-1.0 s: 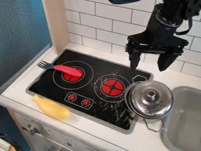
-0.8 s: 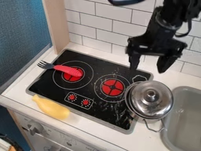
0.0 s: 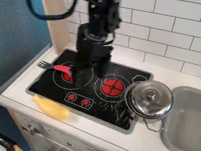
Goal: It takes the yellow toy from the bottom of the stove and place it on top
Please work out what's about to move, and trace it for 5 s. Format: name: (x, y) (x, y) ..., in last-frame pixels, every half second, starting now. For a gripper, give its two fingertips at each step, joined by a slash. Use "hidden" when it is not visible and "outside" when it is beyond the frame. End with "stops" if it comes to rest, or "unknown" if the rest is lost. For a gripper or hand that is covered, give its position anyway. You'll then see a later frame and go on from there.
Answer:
yellow toy squash: (52, 108) (52, 108) (52, 108) (52, 108) (52, 108) (52, 108) (52, 108) (52, 103) (55, 92) (72, 80) (93, 71)
black robot gripper: (79, 87)/(101, 78) (59, 100)/(76, 84) (50, 109)/(64, 93) (47, 112)/(61, 96) (46, 117)/(60, 100) (47, 120)/(61, 103) (48, 121)/(61, 105) (49, 115)/(59, 100) (53, 102)/(61, 89) (67, 89)/(78, 79) (88, 77)/(100, 71)

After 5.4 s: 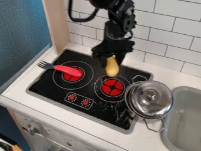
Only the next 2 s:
yellow toy squash: (111, 63) (109, 61) (107, 59) (109, 58) (109, 58)
black robot gripper: (104, 67)/(119, 65) (103, 66)/(116, 63) (98, 63)/(116, 58) (98, 61)/(116, 56) (95, 56)/(115, 49)

